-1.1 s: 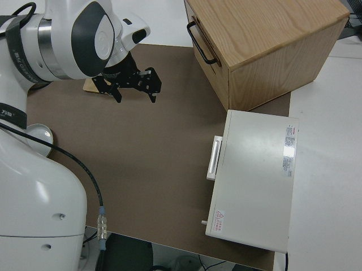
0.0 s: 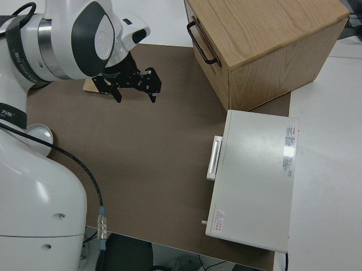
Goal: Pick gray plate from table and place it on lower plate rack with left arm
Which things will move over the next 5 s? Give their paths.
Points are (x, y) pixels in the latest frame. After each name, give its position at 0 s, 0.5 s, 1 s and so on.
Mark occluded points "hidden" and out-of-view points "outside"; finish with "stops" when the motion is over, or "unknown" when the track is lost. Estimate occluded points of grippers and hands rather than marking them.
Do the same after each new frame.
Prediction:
gray plate: (34, 142) (34, 142) (34, 142) (34, 142) (34, 142) (34, 142) (34, 142) (34, 142) (35, 141) (32, 137) (18, 121)

